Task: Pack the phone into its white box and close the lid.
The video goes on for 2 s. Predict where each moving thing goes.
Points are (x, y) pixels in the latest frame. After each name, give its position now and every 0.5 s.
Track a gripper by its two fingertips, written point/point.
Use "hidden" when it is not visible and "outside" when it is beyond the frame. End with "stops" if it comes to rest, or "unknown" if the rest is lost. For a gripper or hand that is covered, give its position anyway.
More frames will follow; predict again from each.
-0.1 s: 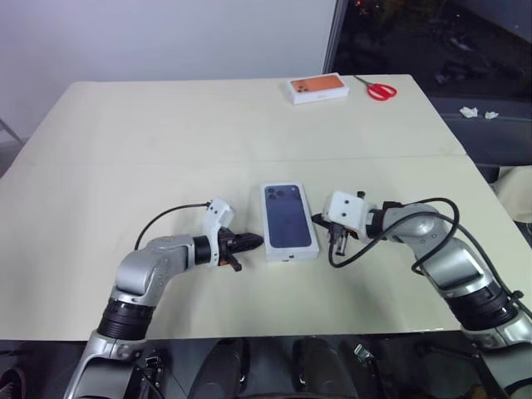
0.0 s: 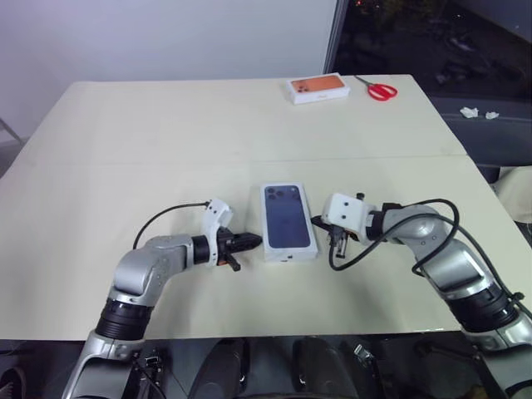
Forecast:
left gripper: (262, 238)/(261, 241) (274, 217)/(272, 221) (279, 219)/(277, 223) (278, 218)/(277, 222) (275, 199)/(274, 203)
right gripper: (311, 219)/(312, 221) (307, 218)/(308, 221) (304, 233)/(305, 237) (296, 212)/(297, 215) (295, 199)/(296, 203)

